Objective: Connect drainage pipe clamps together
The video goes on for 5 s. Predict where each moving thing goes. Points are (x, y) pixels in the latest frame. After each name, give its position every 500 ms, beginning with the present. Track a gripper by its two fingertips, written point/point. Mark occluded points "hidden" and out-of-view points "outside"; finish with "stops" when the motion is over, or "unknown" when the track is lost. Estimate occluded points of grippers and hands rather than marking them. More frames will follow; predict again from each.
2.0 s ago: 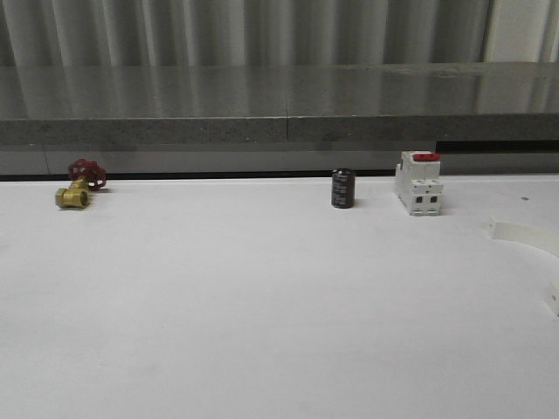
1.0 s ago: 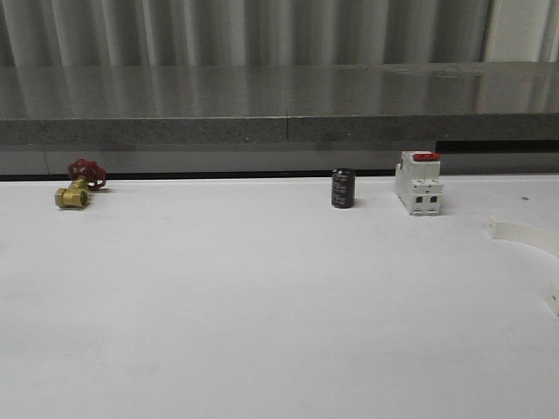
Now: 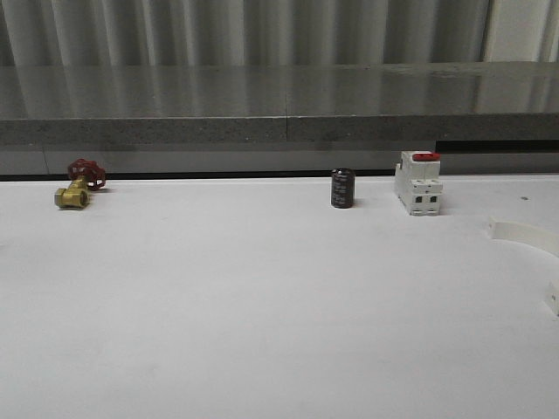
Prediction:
white half-ring pipe clamp: hidden hidden hidden hidden hidden (93, 213) (135, 265) (144, 276) stops
robot's left gripper: outside outside outside outside outside (47, 216)/(62, 214) (93, 271)/(108, 269) (95, 217)/(135, 211) (43, 89)/(43, 89) outside outside

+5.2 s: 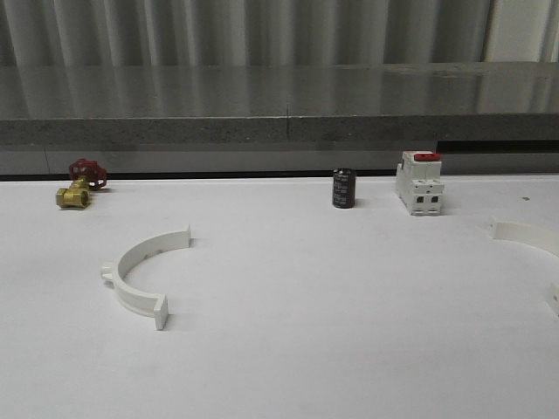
white half-ring pipe clamp: (550, 264) (550, 264) (550, 264) (550, 264) (551, 264) (553, 263) (515, 245) (411, 219) (313, 230) (236, 262) (211, 274)
robot's right gripper: outside outside outside outside outside outside outside (429, 214)/(452, 216) (305, 227)/(327, 228) (252, 259)/(273, 260) (236, 270)/(256, 272)

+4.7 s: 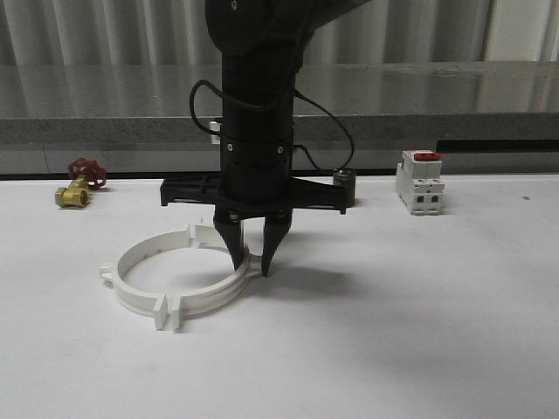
robot's right gripper: (242, 268)/(262, 269) (225, 270)/(258, 274) (242, 227)/(285, 226) (412, 162)/(412, 162) outside outside outside outside outside stops

